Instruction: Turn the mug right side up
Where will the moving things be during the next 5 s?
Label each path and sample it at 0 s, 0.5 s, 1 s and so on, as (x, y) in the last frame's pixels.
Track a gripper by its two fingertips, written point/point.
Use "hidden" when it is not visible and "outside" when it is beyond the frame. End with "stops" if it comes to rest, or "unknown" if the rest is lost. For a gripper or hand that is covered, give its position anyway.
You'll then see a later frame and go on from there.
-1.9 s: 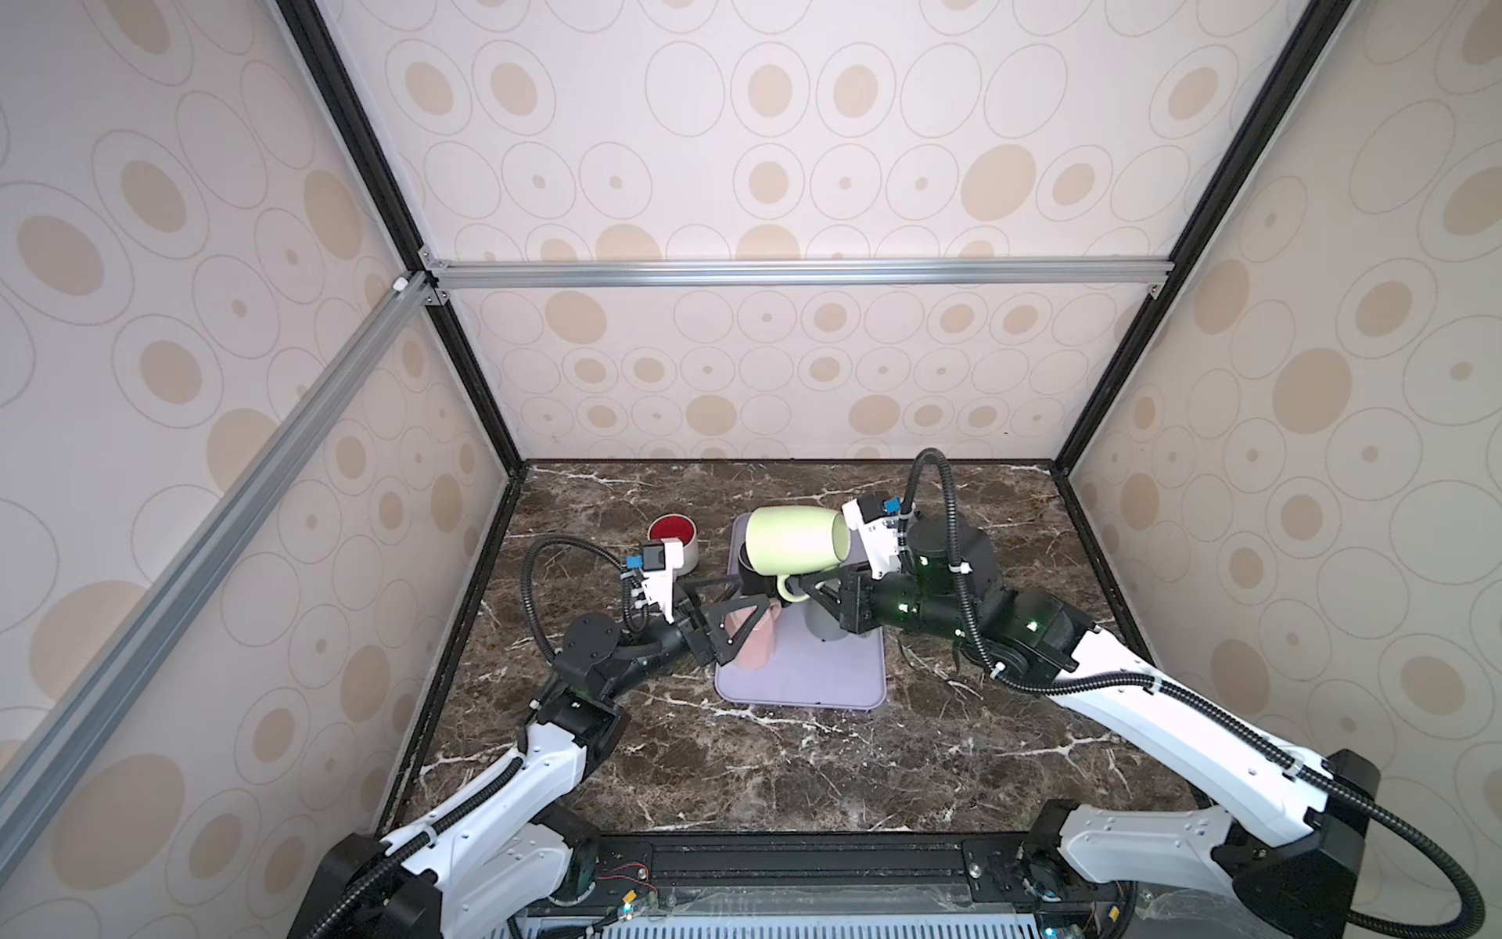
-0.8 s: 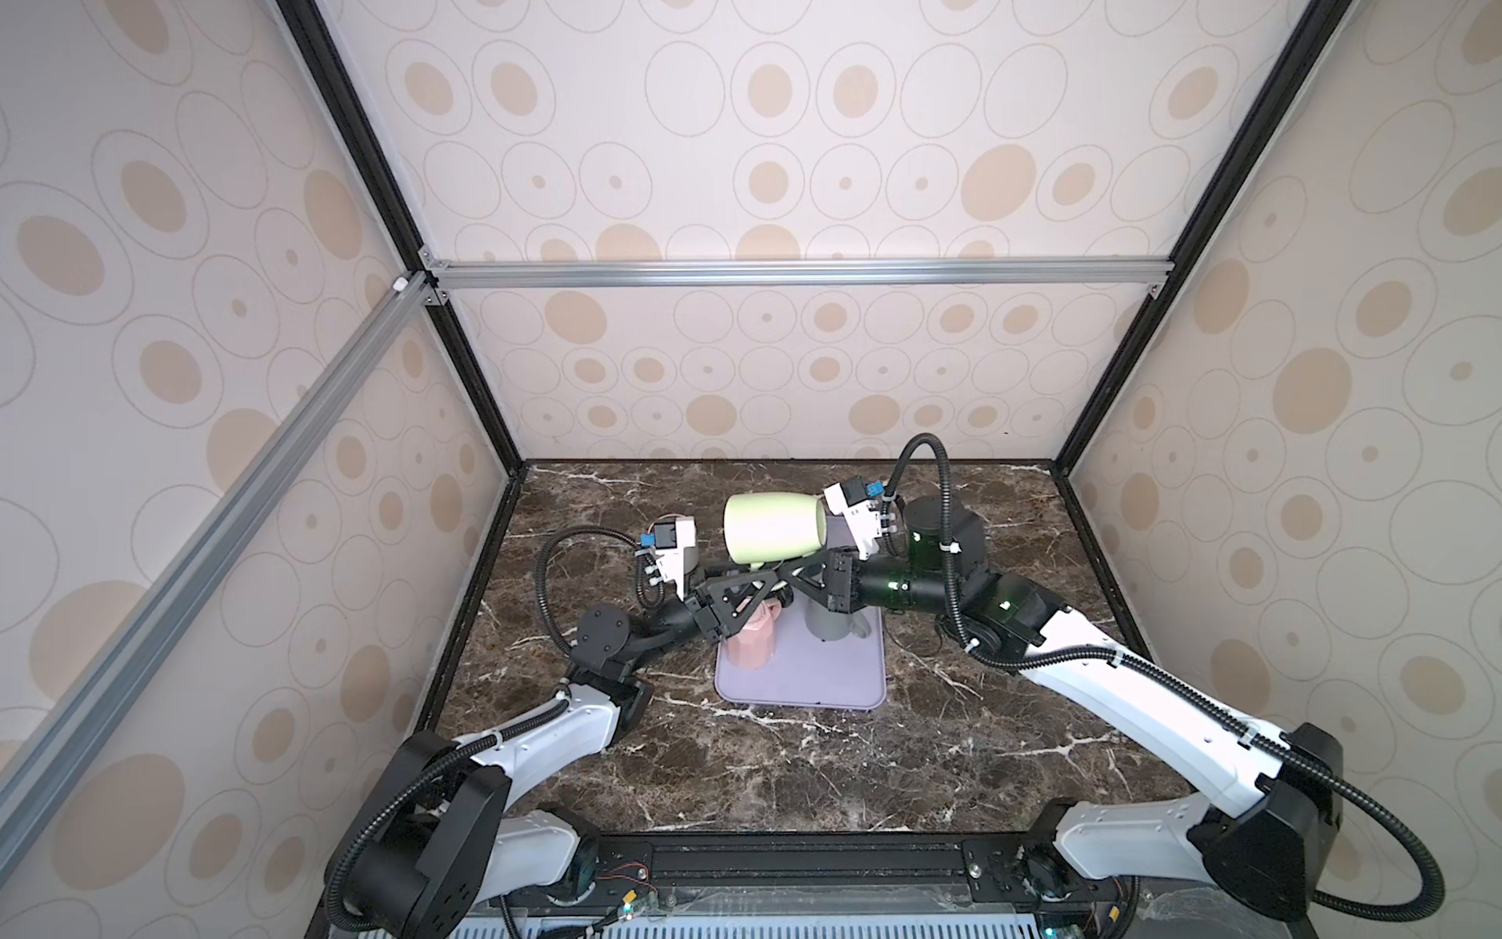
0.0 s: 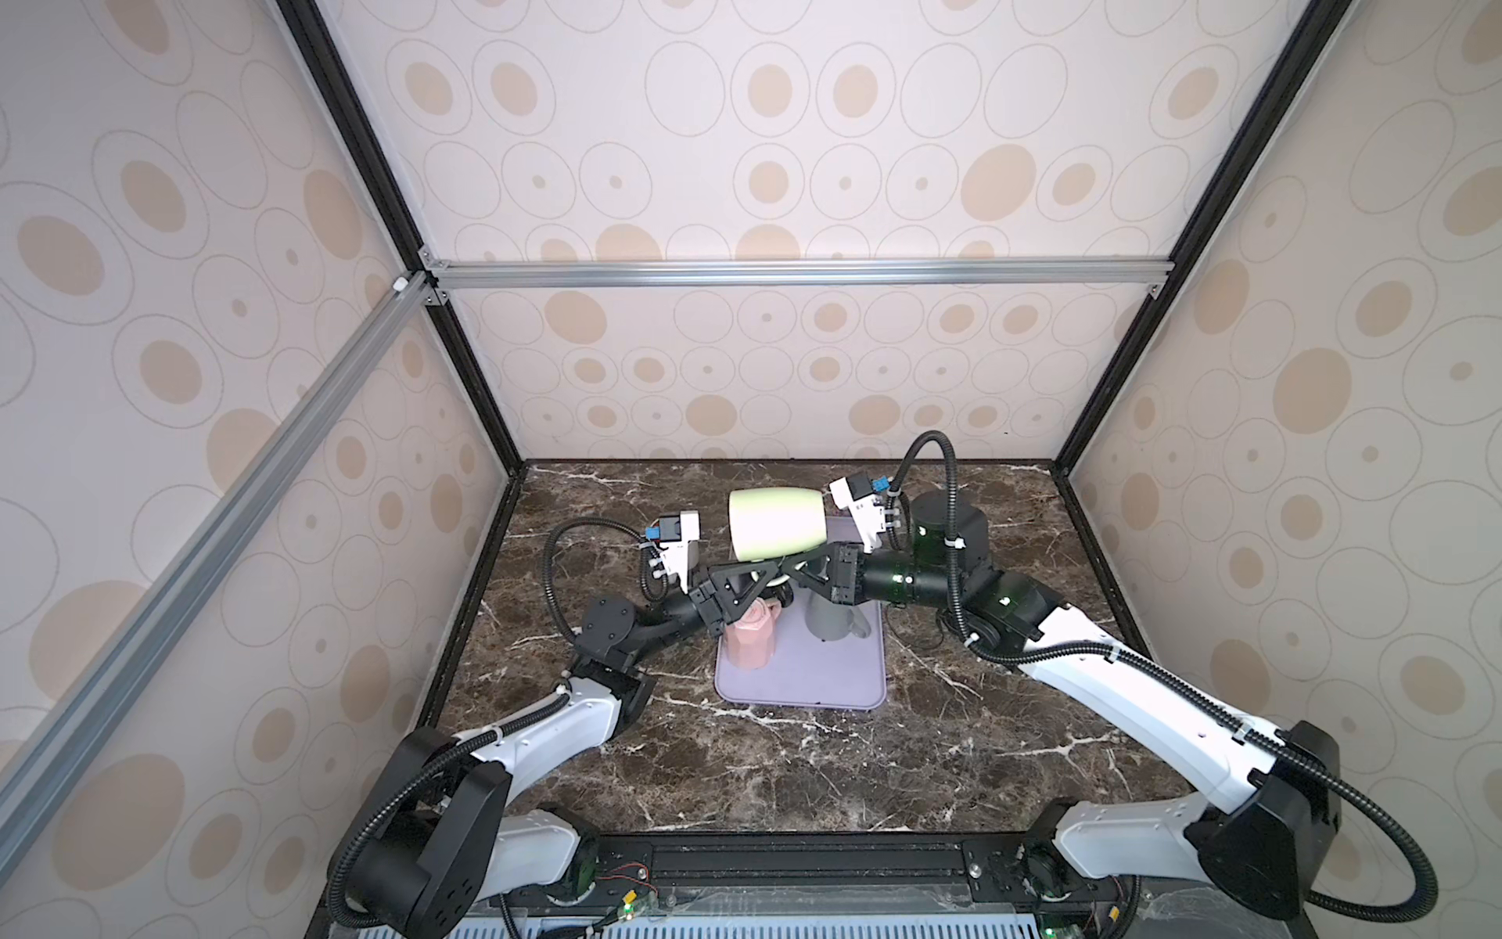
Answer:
light green mug: (777, 526) (774, 528) (774, 528) (774, 530) (772, 535) (749, 534) (688, 535) (647, 548) (628, 546) (621, 530) (617, 527)
robot's left gripper: (775, 564)/(777, 566) (774, 566)/(776, 568) (772, 565)/(775, 567) (770, 565)/(773, 566) (765, 572)/(769, 572) (743, 569)/(750, 568) (678, 559)/(687, 558) (639, 583)/(649, 582) (624, 582)/(634, 581) (621, 560)/(631, 558) (596, 546)/(605, 544)
robot's right gripper: (786, 567)/(789, 566) (785, 569)/(788, 568) (782, 568)/(785, 567) (778, 569)/(791, 567) (788, 570)/(805, 568) (834, 583)/(864, 581) (819, 603)/(869, 592) (826, 614)/(880, 598) (823, 643)/(874, 626) (840, 656)/(891, 638) (847, 657)/(898, 637)

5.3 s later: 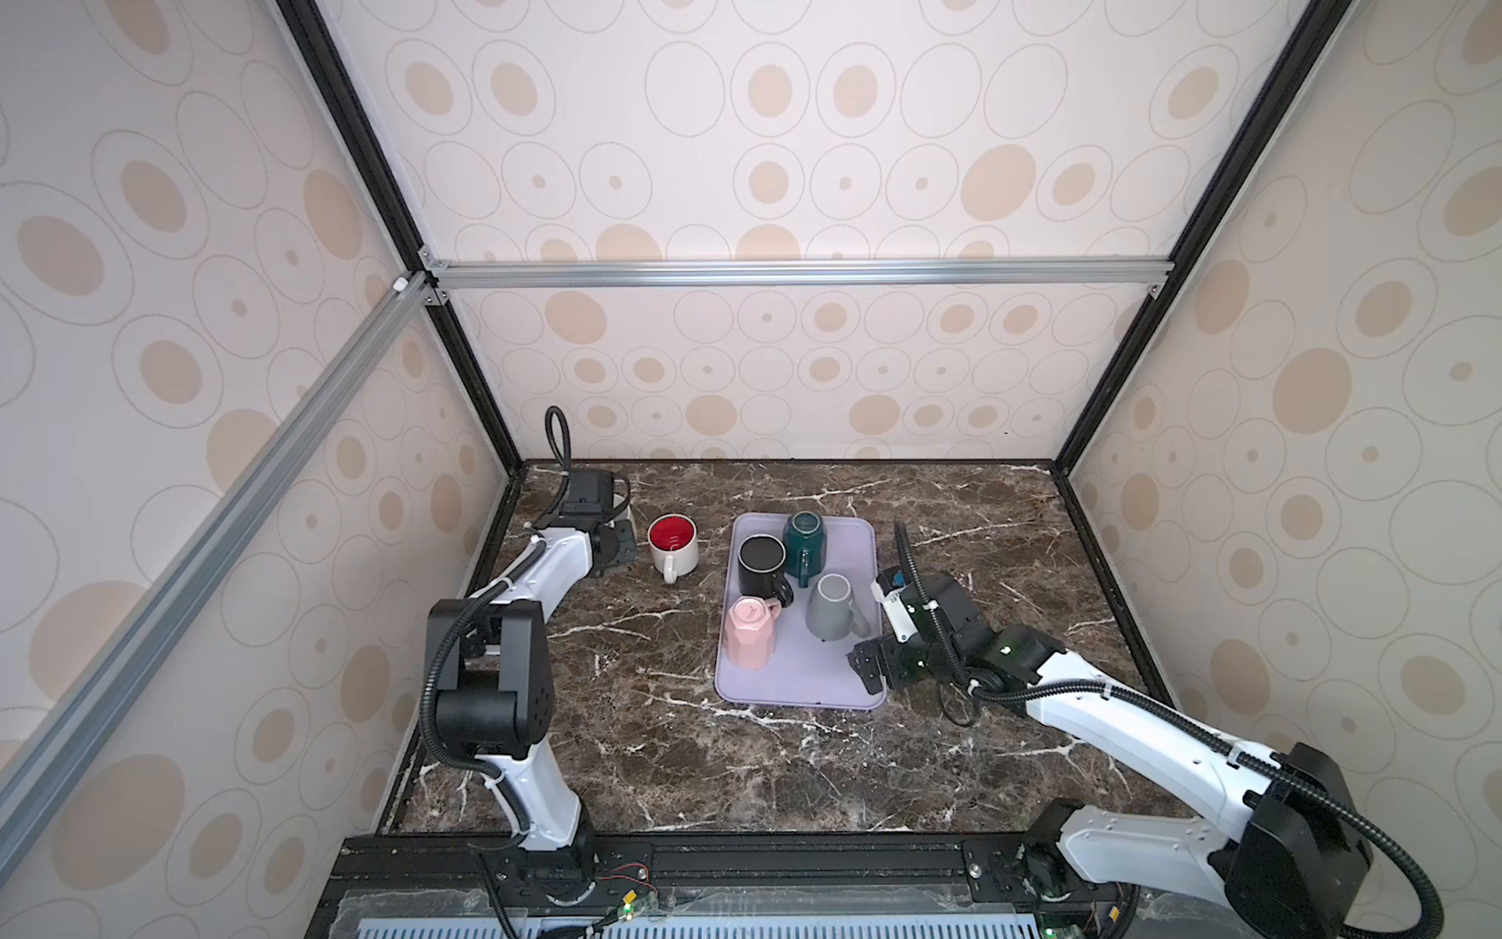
robot's left gripper: (605, 550)/(613, 548) (610, 547)/(619, 545) (597, 546)/(629, 540) (575, 530)/(634, 520) (634, 541)/(695, 541) (636, 570)/(698, 570) (649, 598)/(706, 594) (656, 602)/(711, 596) (672, 604)/(723, 597) stops
robot's right gripper: (850, 657)/(901, 637) (855, 658)/(906, 638) (860, 657)/(912, 637) (861, 656)/(914, 637) (856, 642)/(904, 627) (854, 629)/(891, 619) (852, 624)/(883, 618) (847, 610)/(871, 602) (843, 606)/(863, 600) (844, 608)/(858, 604) (833, 609)/(847, 607)

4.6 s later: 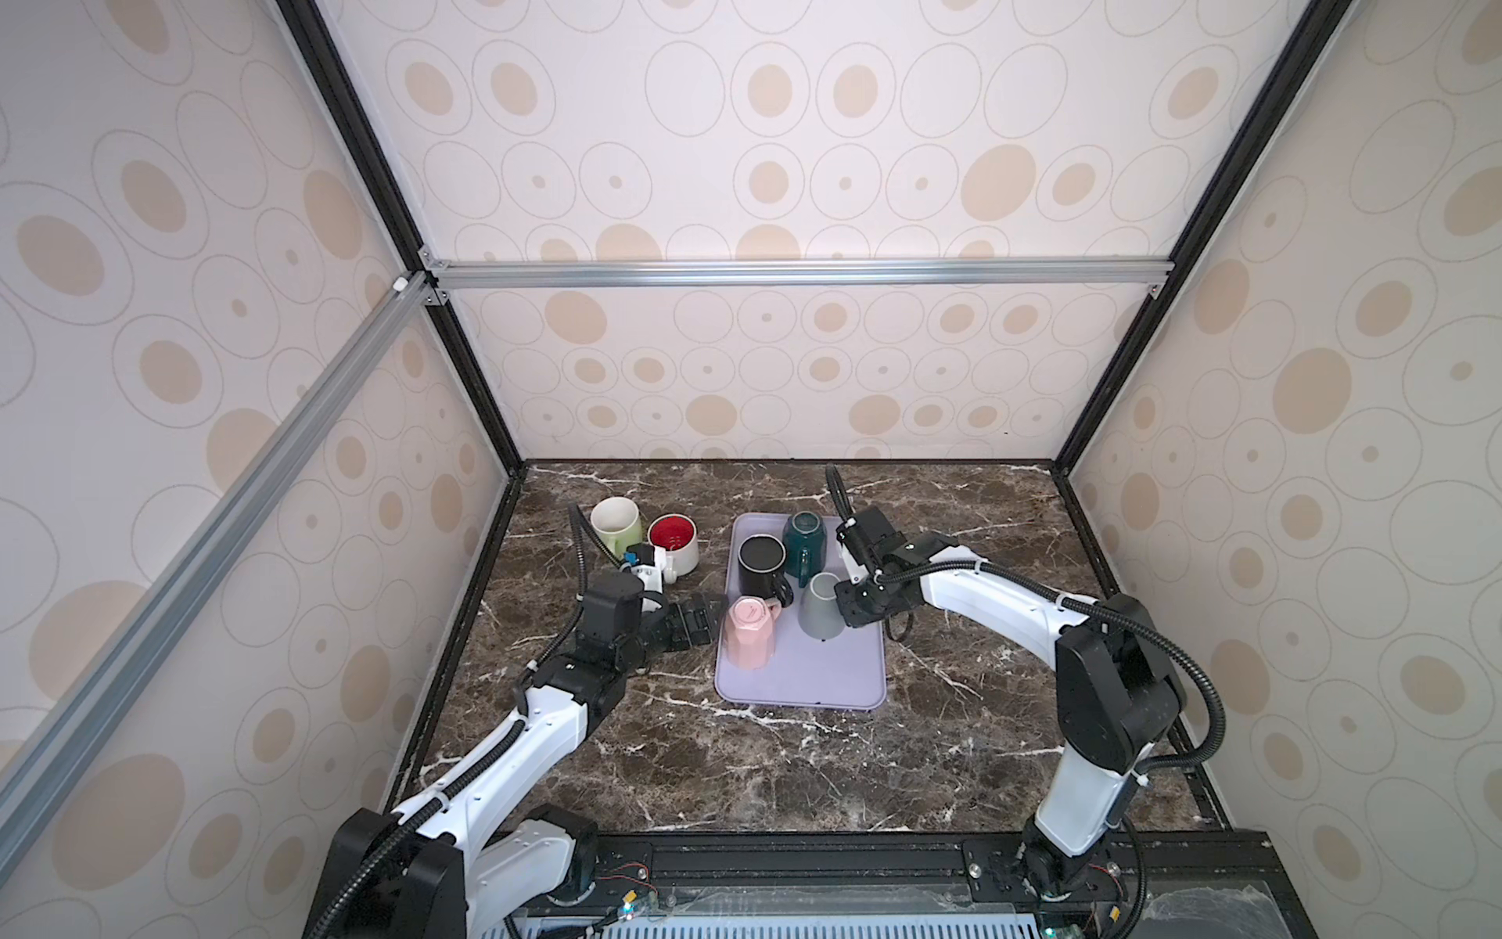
robot's right gripper: (844, 609)/(858, 605) (832, 611)/(845, 609) (837, 612)/(852, 610) (843, 564)/(877, 564) (837, 564)/(891, 562) (851, 596)/(906, 594) (840, 632)/(896, 627) (835, 637)/(882, 635) (821, 649)/(849, 647) (818, 639)/(836, 637) (819, 640)/(832, 638)

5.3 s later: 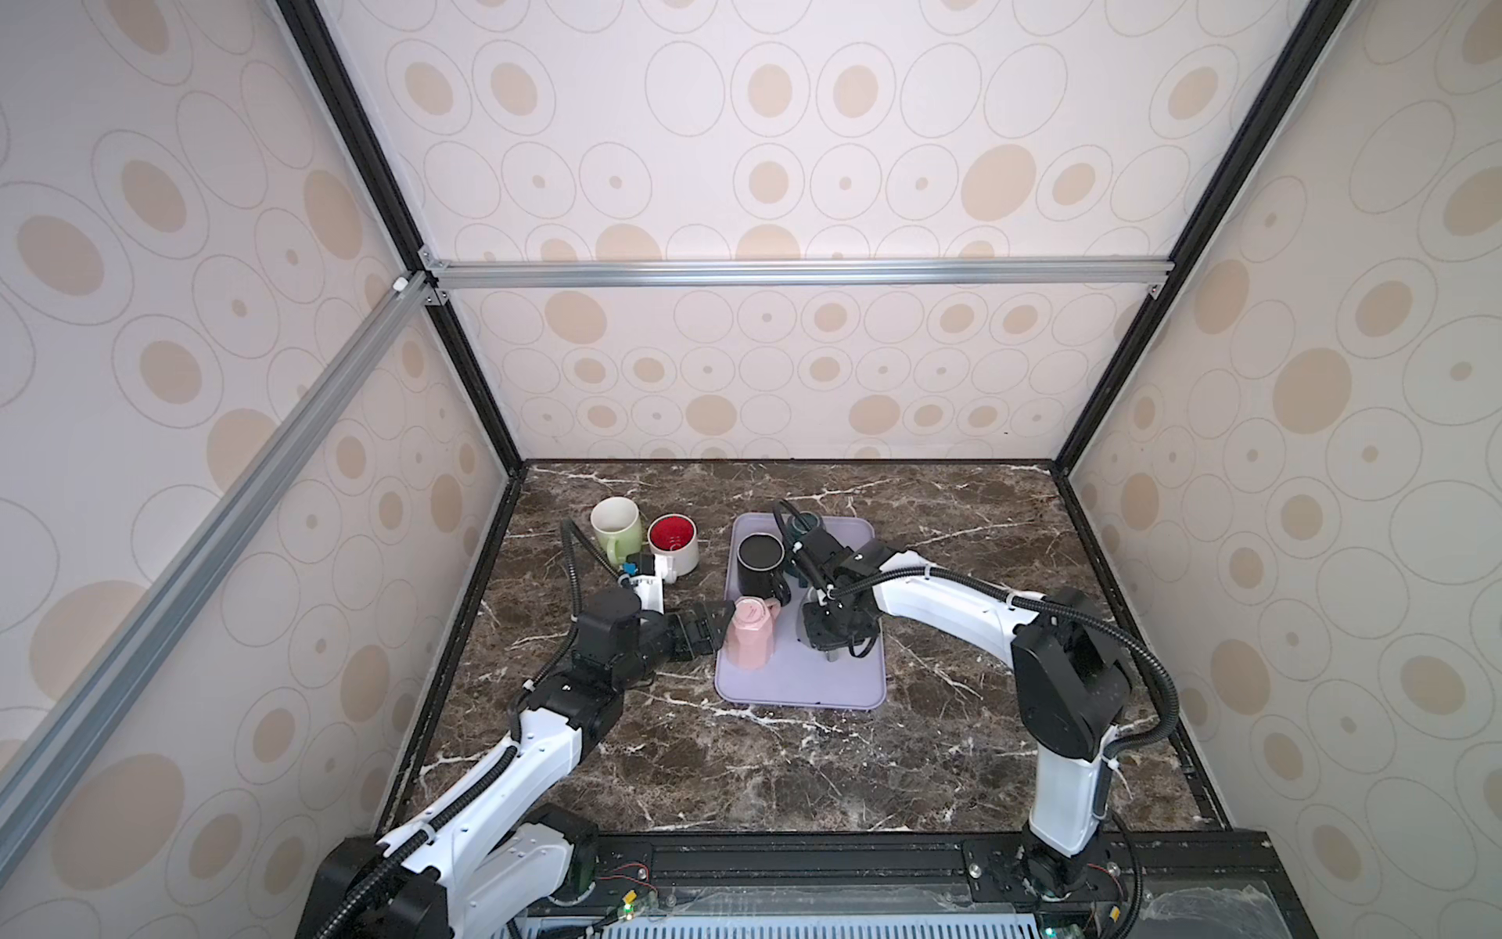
gray mug: (819, 620) (821, 620) (821, 620) (821, 620) (821, 618) (823, 615) (826, 612) (829, 608) (839, 593) (844, 579) (842, 565)
robot's left gripper: (687, 613)/(734, 607) (687, 613)/(734, 606) (687, 614)/(734, 607) (687, 614)/(734, 608) (686, 617)/(733, 610) (688, 618)/(734, 611) (691, 619)/(736, 611) (693, 622)/(739, 614) (696, 622)/(740, 614) (712, 619)/(752, 608) (729, 607)/(766, 599)
robot's right gripper: (820, 639)/(830, 637) (822, 637)/(829, 636) (824, 637)/(831, 635) (824, 637)/(831, 635) (824, 637)/(831, 636) (828, 644)/(835, 643) (831, 643)/(838, 642) (834, 632)/(841, 631) (846, 619)/(853, 619) (848, 609)/(854, 608) (844, 597)/(850, 597)

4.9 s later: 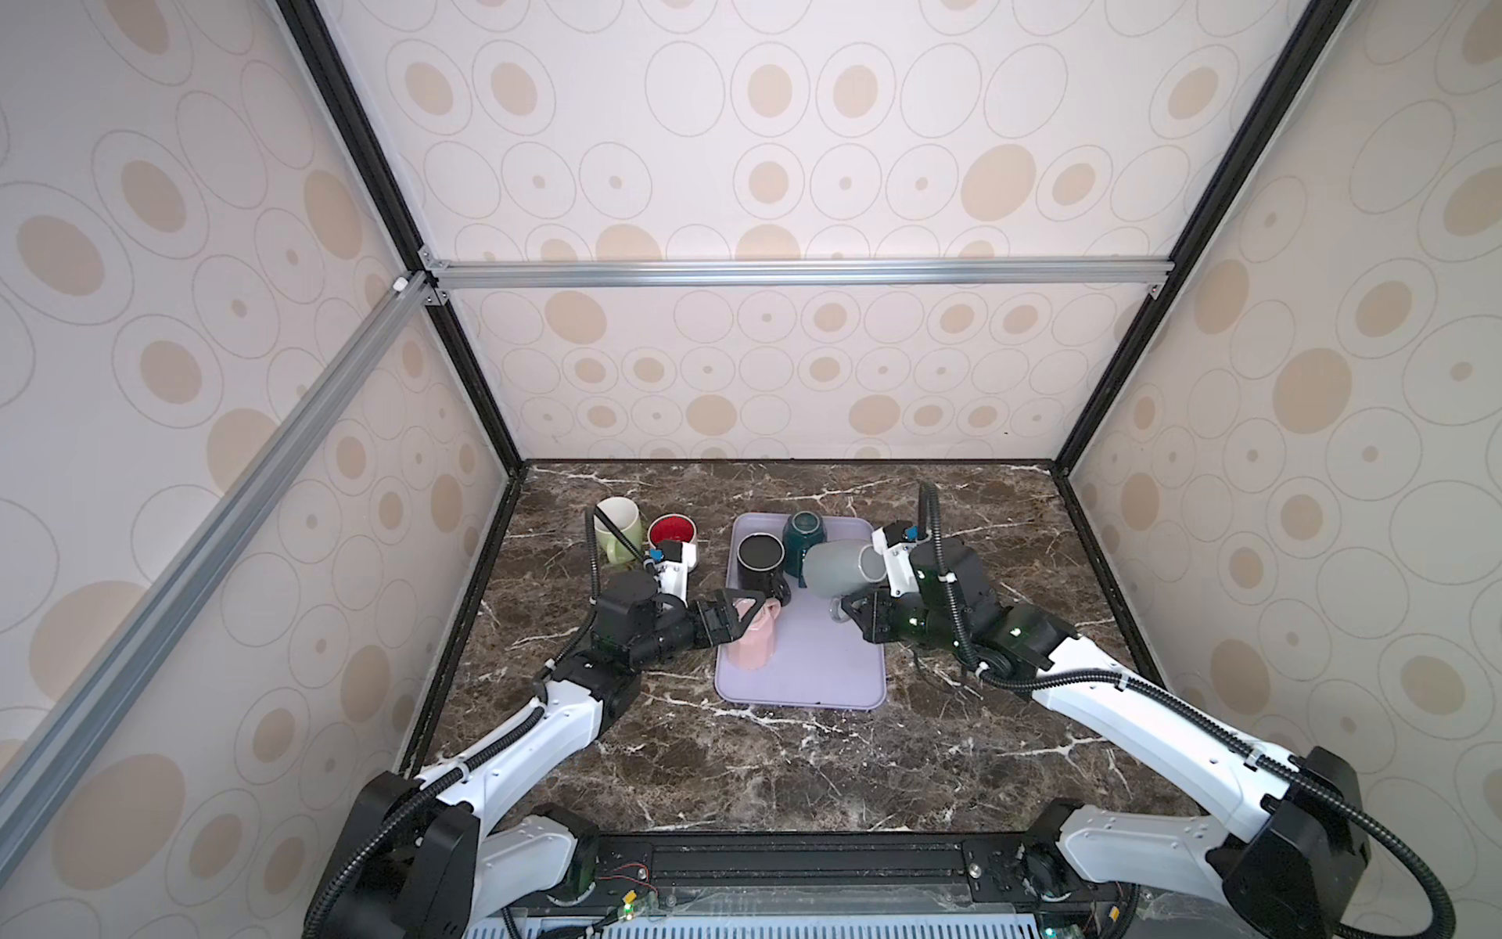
gray mug: (842, 568) (840, 552) (836, 537) (830, 527) (825, 526) (824, 528) (822, 528) (816, 529) (812, 532) (810, 537) (791, 542)
robot's left gripper: (726, 608)/(763, 599) (749, 591)/(783, 586) (766, 576)/(796, 574) (777, 572)/(801, 572) (789, 570)/(804, 572) (798, 565)/(808, 567) (803, 565)/(810, 565) (805, 569)/(810, 569) (805, 572)/(808, 572) (798, 573)/(803, 573) (776, 580)/(783, 580)
robot's right gripper: (844, 600)/(850, 600) (843, 582)/(849, 582) (834, 568)/(838, 568) (827, 566)/(829, 565) (821, 565)/(823, 565) (821, 568)/(823, 567) (820, 568)/(822, 567) (814, 570)/(815, 569) (813, 573)/(815, 572) stops

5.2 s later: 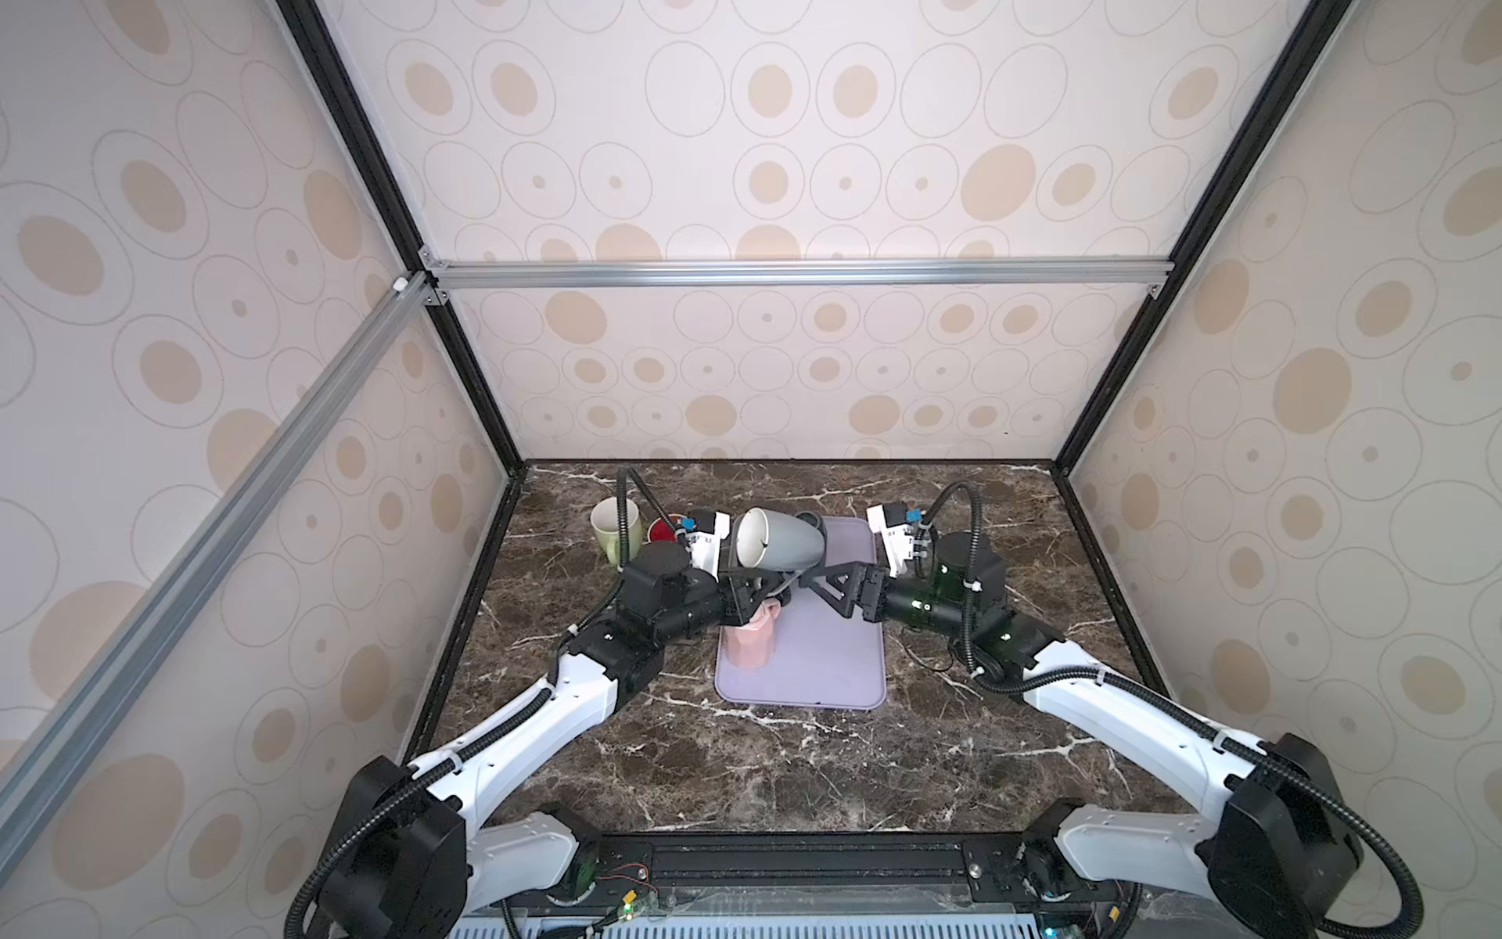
gray mug: (781, 545) (777, 542) (764, 516) (708, 487) (617, 488) (558, 509) (557, 521) (557, 529) (558, 530) (559, 531) hidden
robot's left gripper: (770, 578)/(777, 578) (768, 574)/(776, 574) (765, 540)/(773, 539) (716, 508)/(724, 506) (603, 510)/(613, 507) (554, 535)/(565, 533) (550, 547)/(560, 544) (560, 555)/(570, 552) (552, 563)/(588, 552) (544, 563)/(603, 544) (659, 536)/(722, 535)
robot's right gripper: (808, 578)/(828, 576) (837, 593)/(866, 592) (882, 626)/(925, 629) (882, 633)/(928, 634) (861, 635)/(905, 636) (860, 635)/(904, 634) (868, 640)/(912, 640) (877, 647)/(922, 648) (874, 645)/(919, 646) stops

